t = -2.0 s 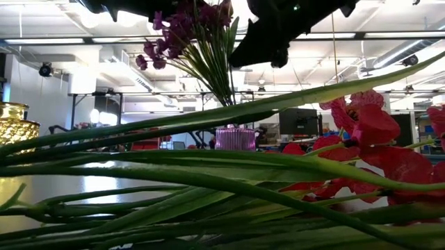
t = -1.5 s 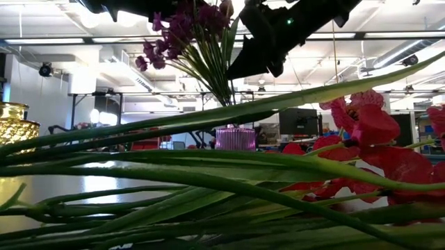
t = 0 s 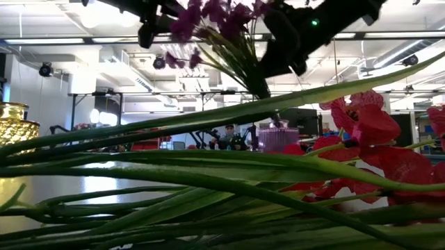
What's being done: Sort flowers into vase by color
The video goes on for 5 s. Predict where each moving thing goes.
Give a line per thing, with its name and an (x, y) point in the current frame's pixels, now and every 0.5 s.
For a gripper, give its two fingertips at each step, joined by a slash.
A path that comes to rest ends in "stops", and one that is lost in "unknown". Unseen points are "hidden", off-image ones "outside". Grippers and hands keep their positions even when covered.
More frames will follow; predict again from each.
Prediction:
purple ribbed glass vase: (278, 145) (287, 146) stops
purple flower bunch: (225, 47) (231, 50) stops
purple tulip: (263, 49) (270, 47) (280, 60) stops
left gripper: (196, 17)/(193, 29) (186, 17)/(184, 27) (185, 17)/(183, 26) (177, 64)/(171, 70) (169, 110)/(159, 114) (190, 145)/(179, 145) (196, 154)/(188, 153) outside outside outside outside
right gripper: (254, 78)/(254, 72) (270, 72)/(270, 67) (279, 81)/(278, 75) (292, 59)/(289, 50) (305, 37)/(300, 26) (312, 9)/(307, 4) (315, 5)/(311, 1) outside outside outside outside

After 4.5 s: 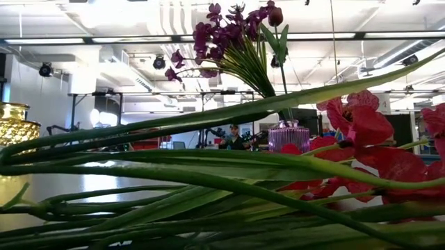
purple tulip: (280, 61) (280, 61) (280, 61) (280, 61) (280, 61) (275, 61) (272, 61) stops
purple tulip: hidden hidden hidden (293, 43) (289, 47) (285, 50) (275, 52) (268, 54) stops
right gripper: outside outside outside (289, 2)/(288, 0) (280, 20)/(280, 15) (275, 31)/(275, 26) (277, 42)/(272, 34) (284, 40)/(275, 31) (296, 21)/(289, 15) (301, 9)/(299, 5) (301, 6)/(299, 3)

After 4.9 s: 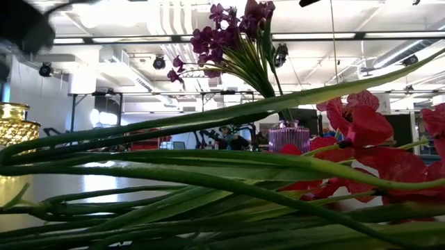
white tulip: hidden hidden hidden hidden (56, 36) (54, 39) (53, 41) (52, 43) (56, 42) (61, 46) (63, 49)

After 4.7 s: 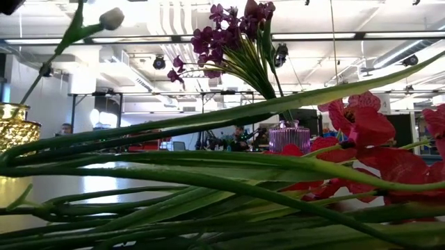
white tulip: hidden hidden hidden hidden (52, 106) (55, 67) (46, 37) (55, 40) (48, 42) (45, 48) (50, 52)
left gripper: outside outside outside outside (43, 113)/(35, 117) outside outside (76, 11)/(72, 19) (66, 13)/(66, 22) outside outside

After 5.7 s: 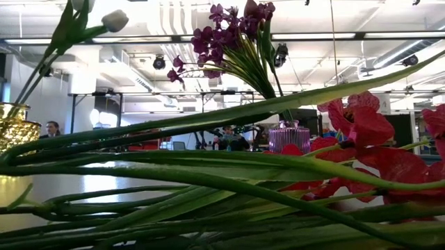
red flower bunch with long leaves: (241, 176) (241, 176) (245, 183) (259, 174) (320, 175) (394, 177) (438, 179) stops
thin-stemmed flower bunch: hidden hidden hidden hidden hidden hidden (50, 40) (49, 40) (39, 41) (27, 43) (25, 43)
left gripper: outside outside (167, 177)/(219, 194) (207, 193)/(233, 206) outside outside outside outside outside outside outside

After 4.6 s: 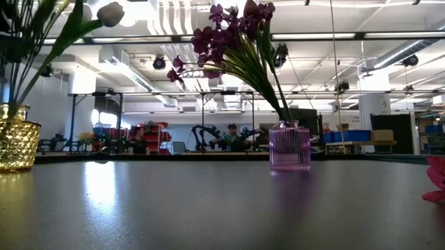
red flower bunch with long leaves: (438, 179) (439, 179) (439, 179) (429, 111) (426, 7) hidden hidden hidden hidden hidden hidden

